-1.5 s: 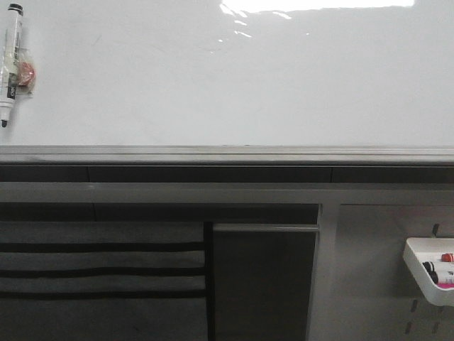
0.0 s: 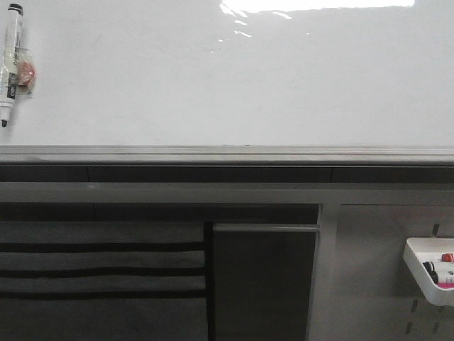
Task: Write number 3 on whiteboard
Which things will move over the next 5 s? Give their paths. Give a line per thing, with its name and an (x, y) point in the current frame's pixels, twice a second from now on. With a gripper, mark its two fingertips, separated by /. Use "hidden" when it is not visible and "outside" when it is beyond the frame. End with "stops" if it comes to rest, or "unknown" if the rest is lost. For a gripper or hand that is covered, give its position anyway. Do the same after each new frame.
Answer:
white marker with taped red magnet: (12, 66) (12, 66) (12, 66) (12, 66) (12, 66) (12, 66) (12, 66) (12, 66) (12, 66) (26, 60) (61, 47)
left gripper: outside outside outside outside outside outside outside (17, 75)/(21, 101) (38, 85)/(33, 102) (40, 91)/(28, 91) (45, 105)/(34, 68)

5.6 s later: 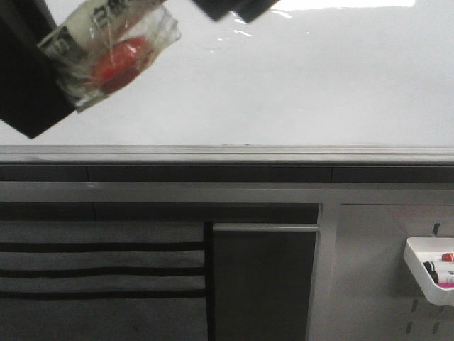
white marker with taped red magnet: (103, 32) (101, 33) (101, 33) (119, 27) (161, 10) (203, 2) (247, 6) (273, 14) (234, 40) (232, 68) (221, 67)
left gripper: (51, 121)/(43, 39) (50, 122)/(42, 40) (53, 120)/(45, 39) (51, 98)/(39, 31) (40, 45)/(24, 12) (34, 13)/(14, 0) outside outside outside outside outside
right gripper: (211, 13)/(245, 16) (119, 10)/(173, 10) (121, 18)/(165, 11) (113, 30)/(167, 18) outside outside outside (285, 5)/(302, 8) (232, 35)/(251, 36) (231, 63)/(250, 63) (221, 61)/(242, 60)

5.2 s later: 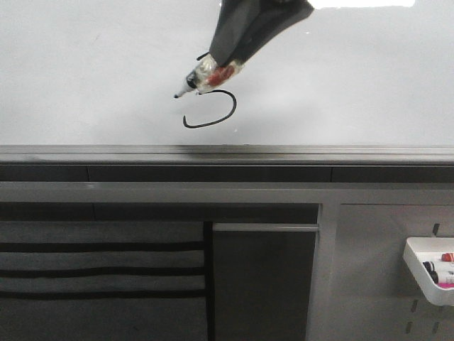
white marker with taped red magnet: (217, 66) (215, 51) (213, 35) (209, 22) (203, 17) (197, 12) (151, 20) (59, 46) (59, 58) (58, 65) (57, 65)
left gripper: outside outside outside (150, 98)/(148, 38) (156, 80)/(149, 35) (162, 63)/(150, 32) (133, 51)/(121, 47) (63, 49)/(59, 85) (68, 54)/(64, 91) (58, 53)/(49, 73) (38, 45)/(21, 39)
right gripper: (217, 60)/(238, 59) (226, 43)/(246, 40) (234, 27)/(255, 22) (241, 14)/(261, 7) outside outside outside outside outside outside outside

